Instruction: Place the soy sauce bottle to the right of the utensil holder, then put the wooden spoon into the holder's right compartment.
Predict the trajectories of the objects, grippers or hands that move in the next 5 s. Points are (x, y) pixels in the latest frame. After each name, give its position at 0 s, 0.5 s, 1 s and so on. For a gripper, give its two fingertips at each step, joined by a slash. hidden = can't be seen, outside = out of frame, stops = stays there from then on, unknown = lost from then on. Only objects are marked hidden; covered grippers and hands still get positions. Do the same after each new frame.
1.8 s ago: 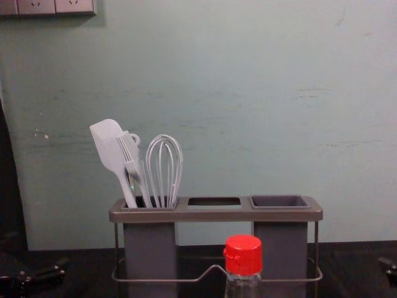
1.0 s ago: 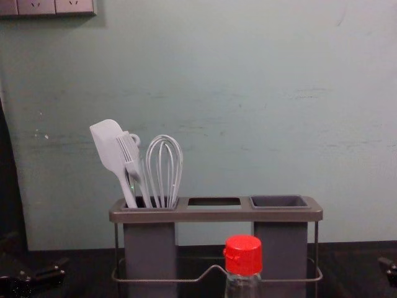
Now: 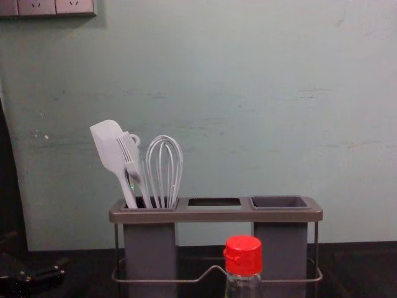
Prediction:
soy sauce bottle with red cap: (243, 273) (243, 273) (243, 273) (243, 273) (243, 273) (243, 273) (243, 273) (243, 273) (243, 273) (244, 271) (252, 265)
right gripper: outside outside (282, 297)/(296, 255) (248, 286)/(268, 238) (232, 279)/(255, 233) (229, 276)/(252, 232) (229, 275)/(252, 232) (230, 272)/(250, 233) (231, 268)/(248, 235) (234, 260)/(248, 234) (245, 243)/(256, 222)

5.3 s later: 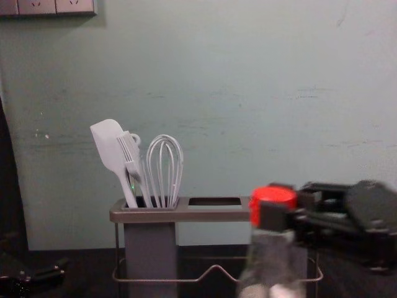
soy sauce bottle with red cap: (272, 253) hidden (387, 242) (363, 226) (343, 232) (335, 243) (335, 245) (337, 241) (339, 240) (345, 245) (346, 247)
right gripper: (265, 216)/(274, 193) outside (396, 173)/(396, 163) (359, 164)/(373, 158) (334, 176)/(349, 171) (324, 192)/(341, 186) (325, 195)/(341, 189) (327, 189)/(343, 183) (330, 188)/(346, 181) (335, 195)/(352, 189) (337, 199)/(353, 192)

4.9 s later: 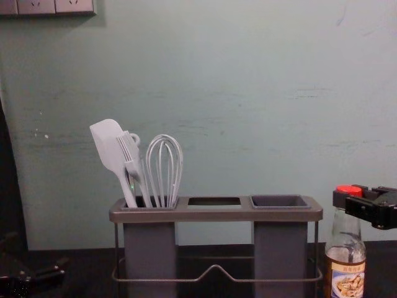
right gripper: (337, 199)/(354, 192) (336, 200)/(352, 193) (335, 201)/(354, 194) (334, 201)/(361, 194) (336, 194)/(368, 184) (339, 186)/(376, 175) (353, 160)/(387, 150) (373, 129)/(396, 121) outside outside outside

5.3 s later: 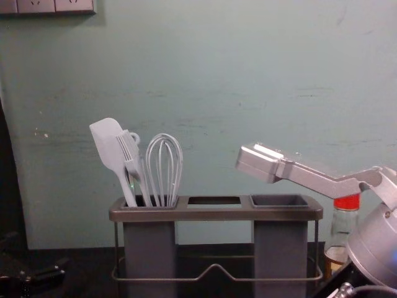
wooden spoon: hidden hidden hidden hidden hidden hidden hidden hidden (259, 281) (292, 233) (298, 151)
right gripper: outside outside outside outside outside outside outside outside (246, 297)/(263, 289) (244, 217)/(262, 203) (237, 113)/(255, 98)

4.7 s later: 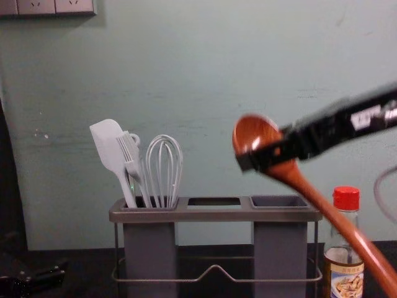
wooden spoon: (314, 201) (287, 118) (254, 104) (241, 124) (251, 137) (261, 159) (269, 188) (271, 201) (268, 202) (264, 203) (264, 204)
right gripper: (243, 163)/(261, 146) (233, 79)/(251, 66) (210, 73)/(228, 61) (199, 95)/(216, 83) (215, 111)/(231, 96) (232, 139)/(246, 124) (251, 177)/(262, 161) (258, 193)/(272, 174) (257, 194)/(280, 172) (257, 195)/(288, 169) (268, 184)/(306, 154)

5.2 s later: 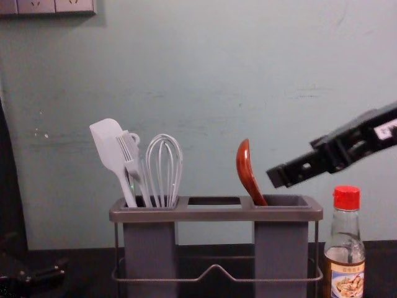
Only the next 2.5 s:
right gripper: (273, 178)/(314, 147) (347, 224)/(396, 208) (352, 235)/(396, 216) (357, 246)/(396, 225) (362, 256)/(396, 233) (362, 256)/(396, 233)

